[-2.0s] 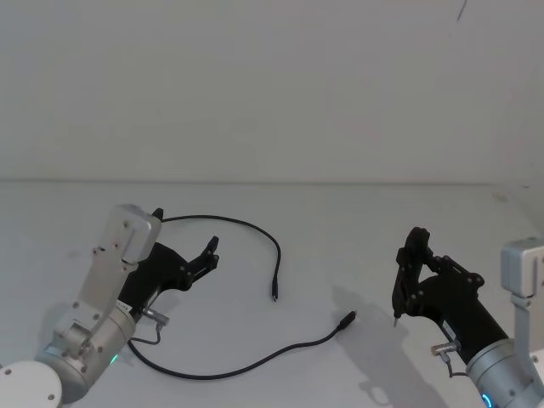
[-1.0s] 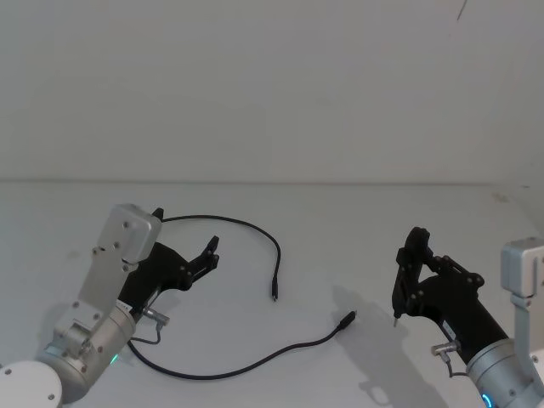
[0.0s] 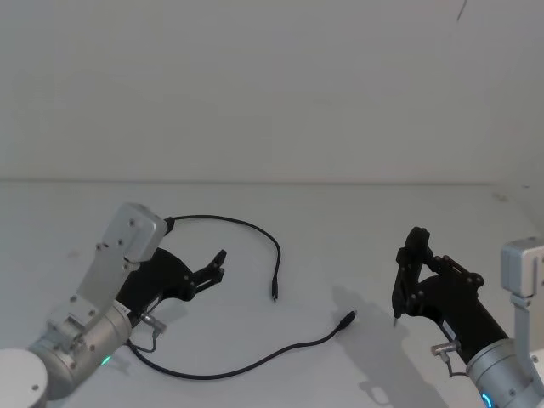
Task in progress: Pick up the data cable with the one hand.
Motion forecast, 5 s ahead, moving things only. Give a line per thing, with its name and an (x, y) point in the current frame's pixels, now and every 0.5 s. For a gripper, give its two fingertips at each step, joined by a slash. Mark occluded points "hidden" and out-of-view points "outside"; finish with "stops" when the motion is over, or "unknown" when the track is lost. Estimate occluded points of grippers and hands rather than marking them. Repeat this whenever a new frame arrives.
black data cable: (230, 298) (230, 298) (230, 298) (230, 298) (230, 298) (230, 297) (229, 297) (224, 296) (221, 294) (219, 291) (218, 290)
black test pen: (408, 272) (408, 272) (408, 272) (408, 272) (408, 272) (408, 272) (408, 272) (409, 270) (408, 247) (406, 219) (395, 205)
robot's left gripper: (175, 217)/(224, 251) (189, 243)/(232, 284) (222, 279)/(259, 322) (254, 300)/(291, 342) (268, 313)/(305, 353) (279, 321)/(308, 352) (288, 331)/(301, 344) (291, 334)/(294, 336) (288, 323)/(291, 326) (276, 313)/(278, 317) (272, 311)/(273, 315)
robot's right gripper: (403, 254)/(419, 249) (403, 254)/(419, 249) (403, 254)/(419, 249) (403, 254)/(419, 249) (403, 254)/(419, 249) (403, 254)/(419, 249) (403, 254)/(419, 249) (403, 253)/(420, 249) (409, 222)/(425, 218) (406, 193)/(422, 190) (391, 183)/(407, 179)

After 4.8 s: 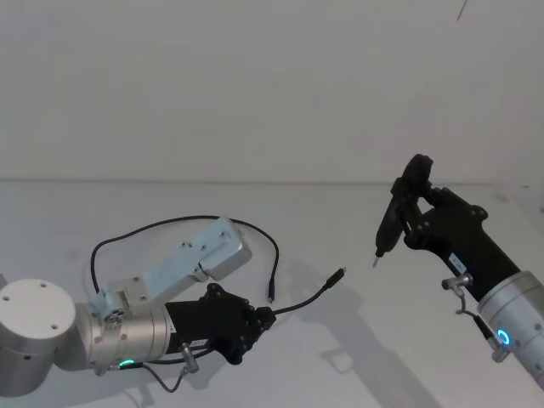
black test pen: (402, 206) (383, 205) (374, 206) (367, 207) (366, 205) (362, 205) (360, 207) (360, 207) (362, 209) (365, 209) (368, 209)
robot's right gripper: (398, 184)/(414, 180) (380, 184)/(395, 180) (368, 186)/(382, 182) (363, 186)/(377, 182) (362, 186)/(376, 182) (359, 188)/(373, 184) (356, 191)/(371, 187) (357, 190)/(371, 187) (359, 189)/(373, 185) (364, 188)/(378, 184) (364, 188)/(379, 185)

